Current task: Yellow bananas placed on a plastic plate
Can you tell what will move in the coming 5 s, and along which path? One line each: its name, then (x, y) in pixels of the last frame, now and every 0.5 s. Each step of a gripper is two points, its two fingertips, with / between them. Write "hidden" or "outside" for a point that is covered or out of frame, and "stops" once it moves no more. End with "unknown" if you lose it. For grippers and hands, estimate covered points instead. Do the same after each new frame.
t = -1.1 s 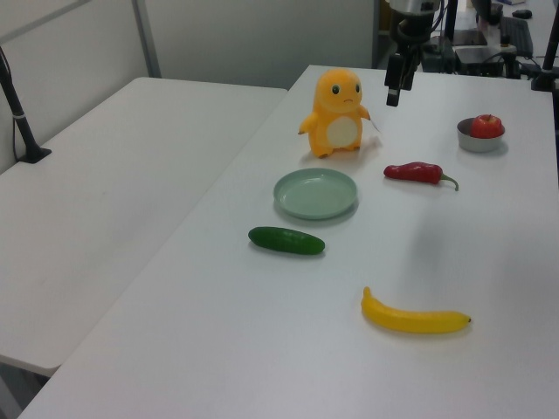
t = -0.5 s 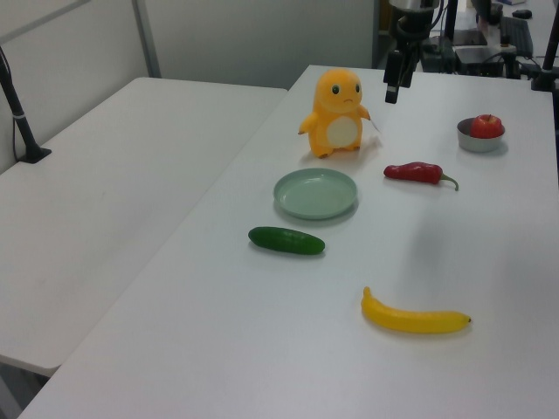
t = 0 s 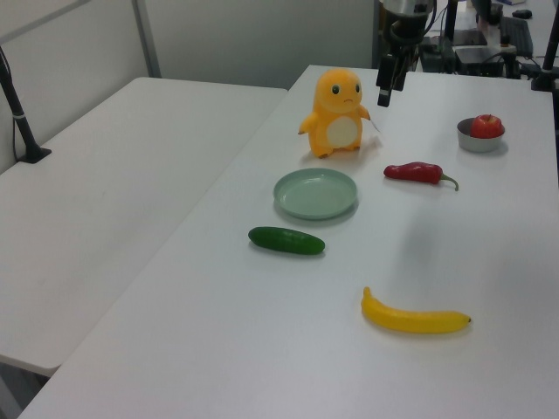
yellow banana: (412, 319) (412, 319) (412, 319) (412, 319) (412, 319) (412, 319) (401, 306) (379, 280) (353, 225) (332, 178) (321, 174)
gripper: (397, 91)/(384, 106) (391, 110)/(378, 123) (394, 181)/(386, 202) (393, 253)/(389, 283) (400, 281)/(395, 315) (400, 297)/(393, 329) (392, 309)/(390, 321) (373, 287)/(369, 297) (340, 215)/(334, 223) (322, 166)/(314, 171) (310, 163)/(302, 166)

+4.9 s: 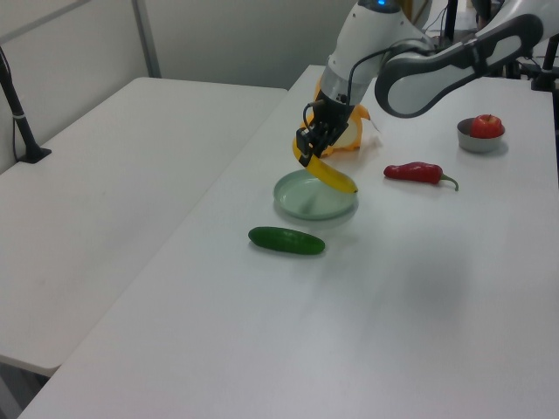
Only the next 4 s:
yellow banana: (321, 170) (319, 185) (314, 196) stops
gripper: (312, 160)/(304, 163) (309, 169)/(299, 172) (318, 160)/(290, 168) (351, 137)/(326, 153) (399, 110)/(387, 130) (413, 102)/(400, 119) stops

